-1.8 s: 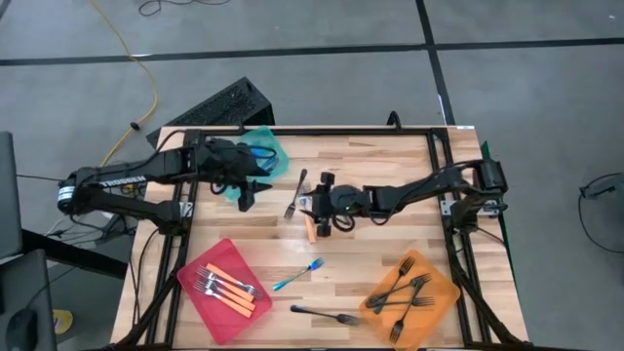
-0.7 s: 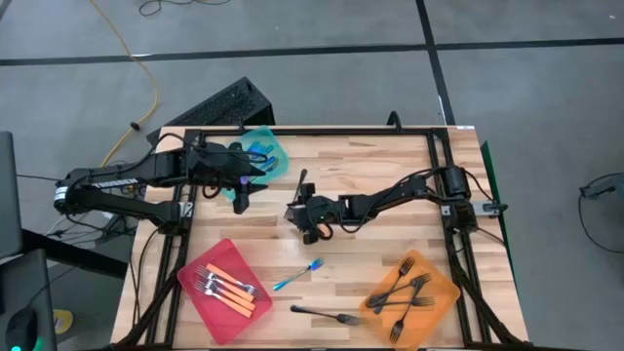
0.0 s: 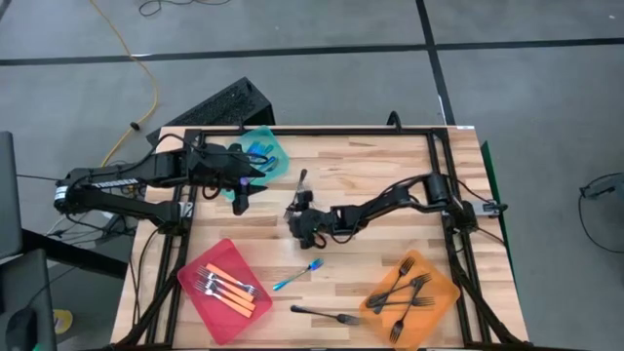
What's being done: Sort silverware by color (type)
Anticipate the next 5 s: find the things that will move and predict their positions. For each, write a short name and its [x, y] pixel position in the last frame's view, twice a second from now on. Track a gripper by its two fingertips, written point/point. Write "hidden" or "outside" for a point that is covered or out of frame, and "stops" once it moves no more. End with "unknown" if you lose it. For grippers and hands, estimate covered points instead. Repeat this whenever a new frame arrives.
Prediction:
black metal fork: [295, 194] [294, 187] [294, 186] [294, 183] [294, 183] [294, 183] [294, 183] [296, 179] [295, 182] [285, 195] [277, 208]
silver fork with wooden handle: [307, 214] [307, 211] [307, 210] [307, 209] [308, 202] stops
robot's right gripper: [287, 221]/[286, 208] [287, 214]/[287, 203] [290, 206]/[291, 204] [290, 207]/[290, 206] [283, 215]/[283, 206] [277, 210]/[279, 196] [280, 208]/[282, 195] [285, 201]/[286, 197] [284, 202]/[285, 200] [270, 208]/[270, 208] [277, 215]/[277, 215]

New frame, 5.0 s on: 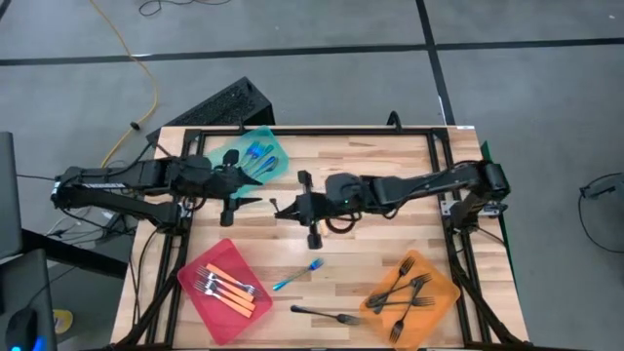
black metal fork: [277, 208] [276, 207] [273, 201] [273, 201] [272, 198] [272, 192] [273, 190] stops
robot's left gripper: [263, 186]/[262, 198] [270, 202]/[268, 215] [280, 204]/[279, 217] [285, 203]/[285, 204] [284, 198]/[284, 198] [282, 189]/[282, 189] [283, 188]/[283, 188] stops
robot's right gripper: [277, 215]/[277, 215] [277, 217]/[277, 216] [275, 208]/[275, 207] [275, 208]/[275, 207] [276, 209]/[275, 202] [296, 203]/[294, 184] [327, 182]/[327, 163] [293, 207]/[292, 191] [277, 205]/[276, 189] [281, 212]/[280, 198] [281, 196]/[282, 182]

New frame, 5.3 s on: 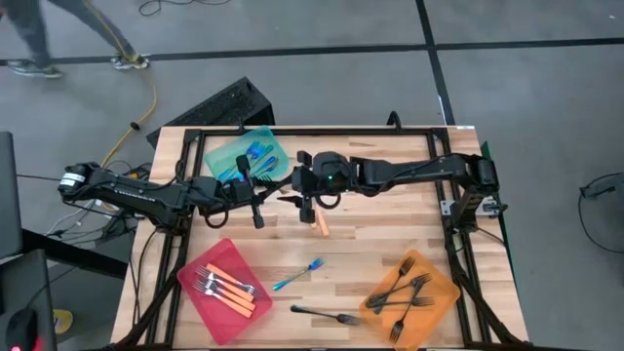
black metal fork: [276, 188] [276, 189] [277, 191] [277, 191] [278, 190] [278, 188] [277, 183] [294, 193] [323, 213] [353, 233] [376, 255]
robot's left gripper: [285, 183]/[285, 183] [285, 184]/[285, 184] [286, 186]/[286, 187] [284, 186]/[286, 197] [284, 187]/[286, 193] [283, 188]/[283, 188] [282, 183]/[282, 183] [283, 185]/[283, 185] [310, 201]/[310, 201] [365, 229]/[365, 229] [385, 264]/[385, 264]
robot's right gripper: [277, 198]/[278, 184] [275, 197]/[275, 185] [275, 190]/[275, 189] [276, 187]/[276, 187] [279, 191]/[279, 191] [279, 194]/[279, 190] [290, 205]/[290, 188] [324, 199]/[323, 182] [360, 153]/[364, 136] [372, 144]/[378, 128] [375, 147]/[382, 130]

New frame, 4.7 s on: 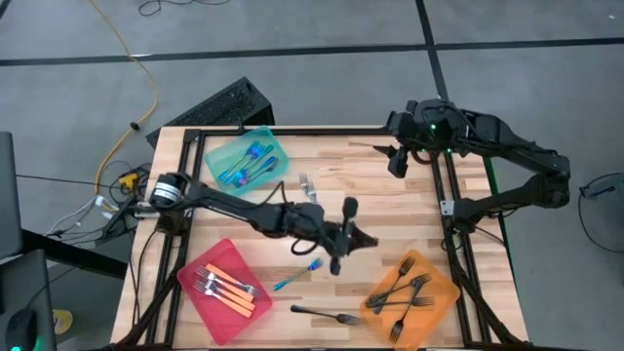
black metal fork: [365, 241] [383, 264] [395, 290] [394, 296] [392, 293] stops
robot's left gripper: [377, 243]/[377, 243] [398, 270]/[398, 270] [408, 298]/[408, 298] [402, 308]/[402, 308] [401, 299]/[401, 299] [404, 291]/[404, 291] [404, 288]/[403, 288] [406, 287]/[403, 287] [406, 284]/[403, 282] stops
robot's right gripper: [374, 147]/[380, 130] [375, 147]/[381, 131] [376, 155]/[381, 139] [374, 157]/[380, 141] [374, 157]/[379, 141] [372, 158]/[377, 142] stops

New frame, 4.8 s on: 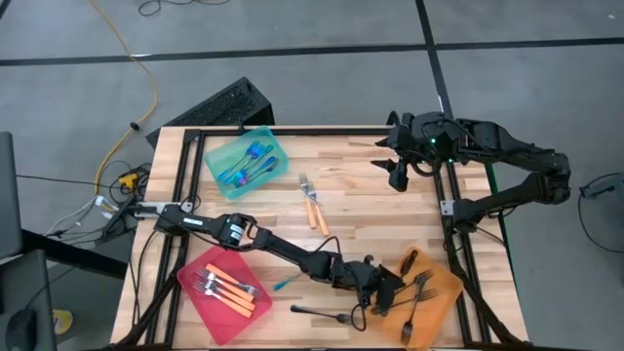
robot's left gripper: [405, 282]/[404, 279] [402, 280]/[398, 278] [399, 287]/[394, 284] [401, 284]/[396, 280] [407, 264]/[402, 262] [339, 210]/[333, 217] [253, 205]/[250, 215] [255, 215]/[255, 225] [260, 218]/[260, 228] stops
robot's right gripper: [372, 162]/[376, 145] [372, 163]/[377, 146] [372, 162]/[377, 146] [372, 162]/[377, 146] [372, 163]/[377, 146] [374, 164]/[378, 147] [358, 171]/[361, 154] [324, 196]/[330, 183] [312, 204]/[319, 193] stops

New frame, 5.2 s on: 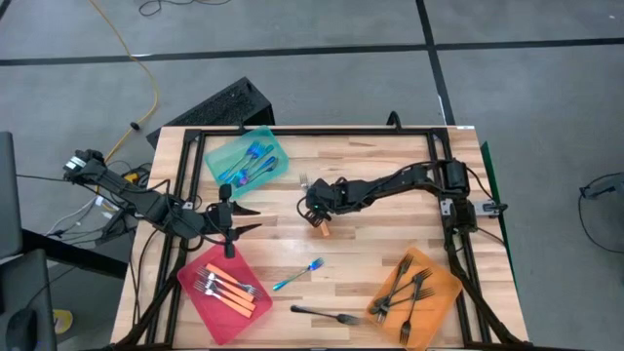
silver fork with wooden handle: [318, 209] [320, 208] [316, 198] [307, 183] [298, 168] [289, 175] [279, 187] [270, 200] [277, 214] [295, 237] [295, 239]
robot's left gripper: [261, 214]/[261, 223] [260, 212]/[261, 222] [260, 211]/[261, 220] [260, 211]/[261, 220] [263, 207]/[265, 216] [268, 197]/[269, 205] [277, 201]/[277, 212] [288, 200]/[288, 212] [288, 206]/[288, 207] [287, 197]/[287, 198] [286, 193]/[288, 201]
robot's right gripper: [315, 206]/[324, 196] [317, 205]/[326, 197] [322, 198]/[322, 198] [319, 191]/[319, 191] [301, 163]/[301, 163] [282, 181]/[282, 181] [271, 193]/[271, 193] [270, 198]/[270, 198] [270, 193]/[270, 193] [294, 206]/[294, 196] [300, 201]/[305, 190]

